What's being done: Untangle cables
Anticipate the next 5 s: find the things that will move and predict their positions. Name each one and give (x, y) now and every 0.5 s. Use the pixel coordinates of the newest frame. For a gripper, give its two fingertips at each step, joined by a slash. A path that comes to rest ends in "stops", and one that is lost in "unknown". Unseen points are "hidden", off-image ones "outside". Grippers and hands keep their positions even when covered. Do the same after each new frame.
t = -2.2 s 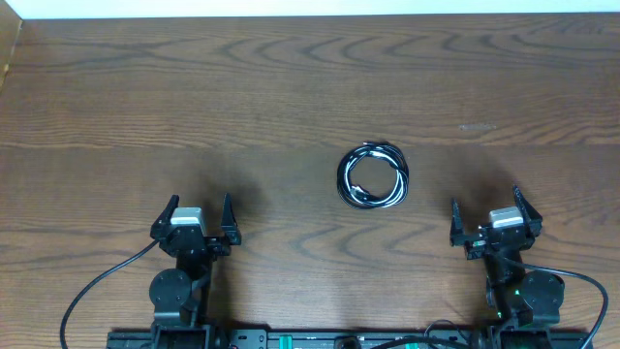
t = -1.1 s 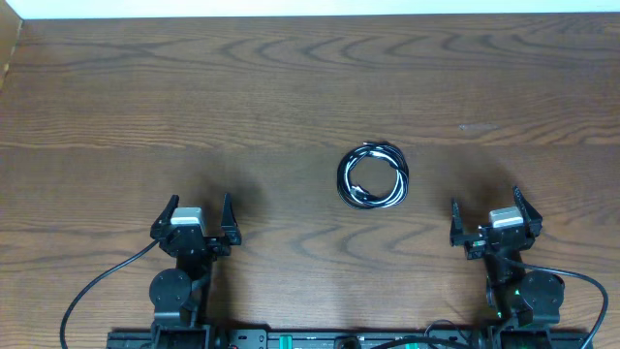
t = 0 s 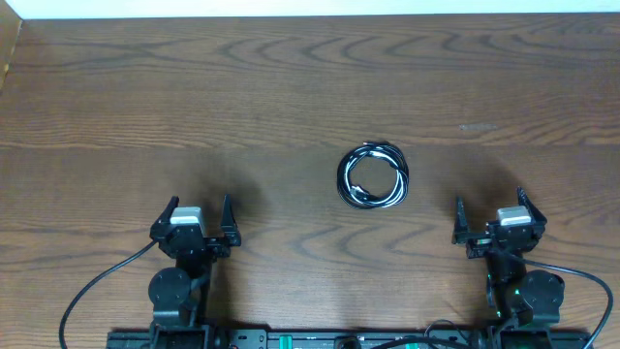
white cable: (374, 175) (374, 175) (374, 175) (374, 175) (374, 175) (374, 175) (374, 175) (373, 174) hidden (398, 150) (401, 151)
long black cable: (373, 175) (373, 175) (373, 175) (373, 175) (373, 175) (373, 175) (373, 174) (387, 151) (426, 99) (402, 146) (403, 147)
shorter black cable: (373, 175) (373, 175) (373, 175) (373, 175) (373, 175) (373, 175) (373, 174) (387, 151) (426, 99) (397, 152) (397, 153)
robot's left gripper: (176, 199)/(224, 197) (180, 214)/(227, 210) (189, 218)/(235, 213) (186, 223)/(234, 216) (187, 211)/(234, 200) stops
robot's right gripper: (459, 197)/(515, 190) (461, 199)/(515, 195) (446, 173)/(497, 164) (430, 145)/(475, 135) (389, 165)/(433, 156) (394, 169)/(418, 171) (392, 175)/(409, 178) (403, 177)/(403, 177) (397, 115)/(402, 112) (421, 111)/(476, 103) (418, 116)/(448, 119)

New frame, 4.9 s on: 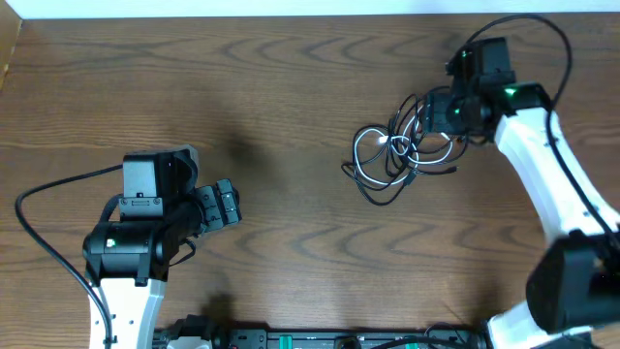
white cable: (401, 150) (400, 152) (399, 154) (382, 145) (382, 148) (387, 154) (389, 157) (389, 154) (379, 160) (326, 197) (320, 192)
long black cable: (403, 147) (403, 147) (401, 148) (387, 142) (389, 146) (395, 154) (399, 158) (398, 159) (379, 162) (291, 178) (294, 183)
shorter black cable: (397, 153) (397, 153) (396, 154) (382, 154) (381, 158) (384, 162) (385, 165) (384, 166) (376, 177) (337, 231) (333, 230)
robot's left gripper: (187, 207)/(234, 197) (187, 207)/(234, 197) (187, 207)/(234, 197) (187, 208)/(234, 197) (187, 196)/(233, 185) (228, 165)/(268, 158) (326, 185)/(353, 194) (353, 186)/(379, 205) (267, 153)/(269, 153) (150, 129)/(151, 128) (172, 145)/(174, 144)
robot's right gripper: (422, 116)/(456, 119) (397, 99)/(421, 101) (380, 118)/(404, 115) (375, 100)/(375, 100) (412, 89)/(412, 89) (493, 116)/(493, 116) (500, 123)/(500, 123) (503, 126)/(503, 126) (566, 129)/(566, 129) outside (453, 124)/(471, 124)

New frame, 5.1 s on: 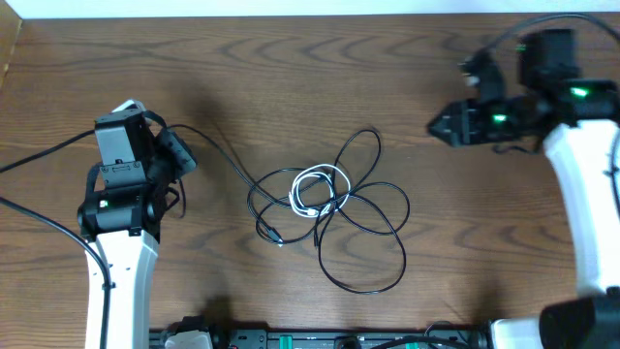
white cable: (319, 191) (319, 191) (320, 188) (391, 141) (454, 100) (450, 115) (445, 130) (441, 130) (437, 120) (434, 112) (433, 112)
long black cable: (294, 184) (297, 186) (297, 188) (319, 165) (340, 145) (342, 150) (345, 155) stops
shorter black cable: (332, 230) (332, 230) (333, 228) (366, 201) (399, 177) (406, 185) (414, 193) stops
robot's left gripper: (169, 148)/(171, 147) (187, 173)/(188, 172) (205, 173)/(206, 173) stops
robot's right gripper: (426, 127)/(446, 126) (341, 166)/(360, 150) (344, 161)/(344, 161) outside outside outside (558, 82)/(586, 87) (391, 115)/(419, 110) (383, 138)/(392, 139) (382, 137)/(391, 141) (384, 152)/(391, 155)

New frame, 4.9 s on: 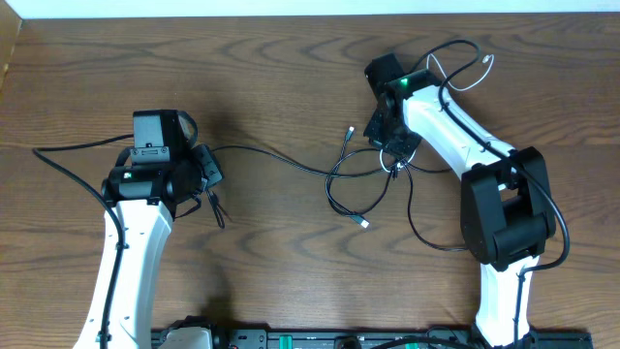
white cable: (434, 112) (431, 111) (423, 120) (420, 122) (416, 125) (407, 131) (468, 125) (553, 114) (595, 126) (600, 158) (599, 151)
robot's right gripper: (383, 147)/(392, 151) (376, 142)/(376, 142) (368, 172)/(406, 161) (378, 126)/(406, 116) (389, 133)/(405, 129) (403, 133)/(403, 133) (555, 13)/(555, 13) outside outside outside outside

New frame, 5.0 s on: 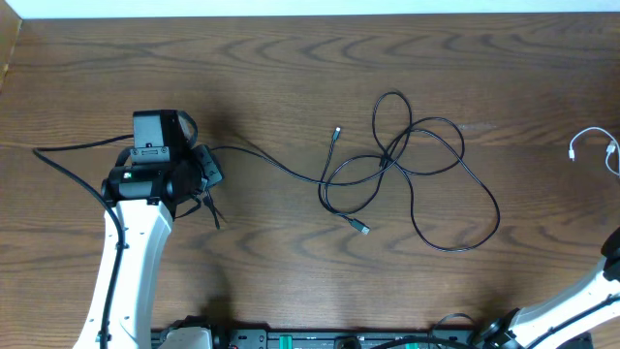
long black cable: (345, 159) (345, 159) (345, 159) (345, 159) (345, 159) (346, 156) (356, 133) (375, 129) (394, 145) (418, 154) (423, 157)
shorter black cable: (414, 191) (414, 191) (414, 191) (414, 191) (414, 191) (413, 191) (409, 189) (401, 185) (401, 187) (395, 186) (395, 186)
robot's left gripper: (205, 171)/(206, 171) (205, 171)/(206, 171) (205, 171)/(206, 171) (205, 172)/(206, 171) (205, 172)/(206, 171) (205, 172)/(206, 171) (205, 172)/(206, 171) (207, 172)/(212, 170) (193, 179)/(226, 163) (254, 150)/(288, 147) (313, 161)/(344, 167)
robot's right gripper: outside (617, 119)/outside (485, 91)/(529, 95) (392, 138)/(420, 136) (390, 149)/(412, 154) (397, 154)/(397, 154) (415, 77)/(415, 77) (505, 101)/(505, 101) (522, 124)/(522, 124) (602, 152)/(602, 152) (555, 143)/(555, 143)

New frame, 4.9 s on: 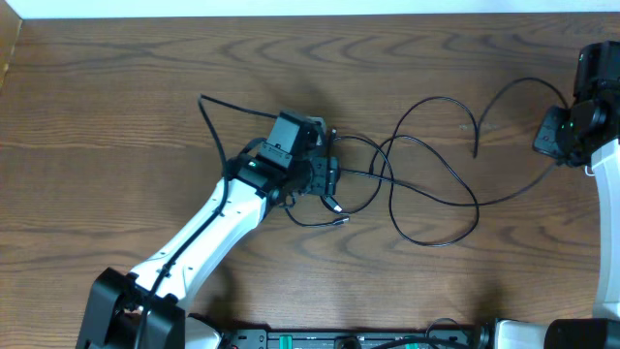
long black cable: (424, 157) (417, 158) (415, 160) (414, 161) (414, 161) (418, 162) (389, 165) (371, 173) (371, 170) (367, 172) (363, 174)
shorter black cable: (395, 186) (395, 186) (396, 182) (397, 174) (362, 118) (265, 130) (259, 142) (245, 128) (239, 137) (240, 140) (242, 142)
robot's left gripper: (305, 168)/(336, 173) (349, 149)/(380, 153) (354, 143)/(380, 133) (361, 119)/(363, 118) (305, 48)/(306, 47) (182, 88)/(183, 86) (191, 126)/(193, 125) (144, 43)/(146, 42) (149, 120)/(151, 119) (153, 128)/(155, 127) (156, 134)/(157, 133)
robot's right gripper: (562, 144)/(562, 144) (549, 143)/(549, 143) (545, 148)/(545, 148) (542, 149)/(542, 149) (542, 149)/(542, 149) (552, 154)/(552, 154) (425, 138)/(425, 138) (357, 166)/(357, 166) (297, 192)/(297, 192) (295, 199)/(314, 186) (294, 218)/(319, 201)

